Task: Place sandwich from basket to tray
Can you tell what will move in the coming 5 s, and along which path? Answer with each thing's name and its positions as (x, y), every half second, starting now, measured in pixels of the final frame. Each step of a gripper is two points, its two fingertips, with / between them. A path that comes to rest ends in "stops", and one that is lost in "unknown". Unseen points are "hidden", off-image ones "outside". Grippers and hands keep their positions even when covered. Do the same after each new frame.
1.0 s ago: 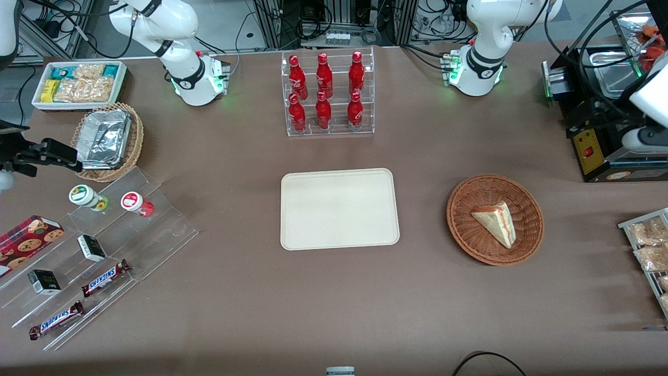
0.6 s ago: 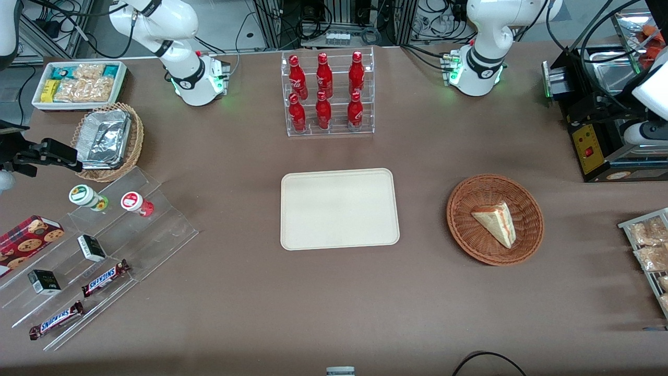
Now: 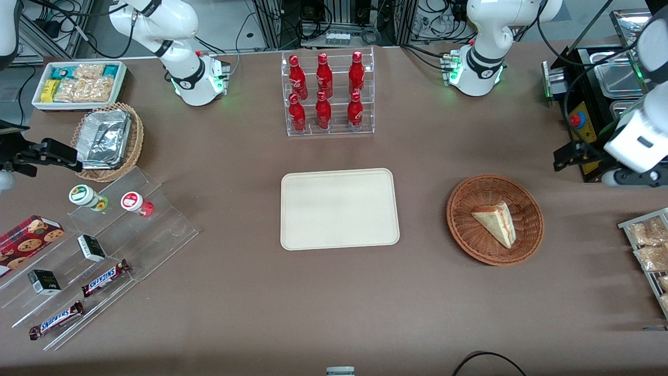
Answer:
triangular sandwich: (497, 222) (497, 222) (497, 222) (497, 222) (497, 222) (497, 222) (500, 222) (483, 216) (423, 208) (365, 206) (336, 203)
gripper: (556, 169)/(597, 168) (532, 204)/(560, 190) (508, 222)/(530, 204) (498, 224)/(519, 207) (490, 220)/(512, 204) (488, 221)/(506, 208) (497, 216)/(504, 211) (493, 206)/(498, 204) (421, 192)/(427, 191) (361, 186)/(366, 186) (332, 185)/(337, 185)

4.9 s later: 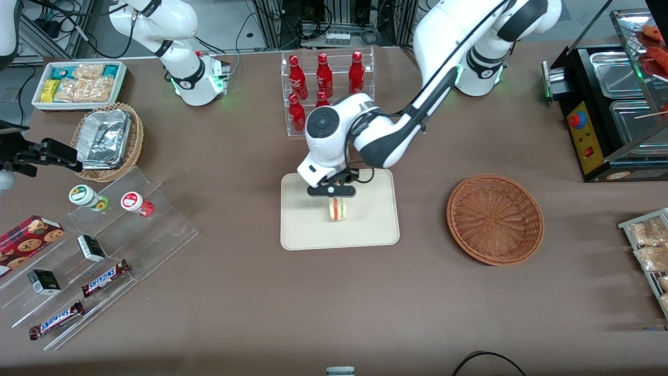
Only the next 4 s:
gripper: (336, 185)/(341, 185) (332, 189)/(336, 189) (329, 194)/(340, 193) (326, 190)/(356, 186) (384, 168)/(422, 161) (449, 145)/(492, 141) (510, 133)/(555, 131) (553, 130)/(600, 133) (560, 126)/(606, 128)

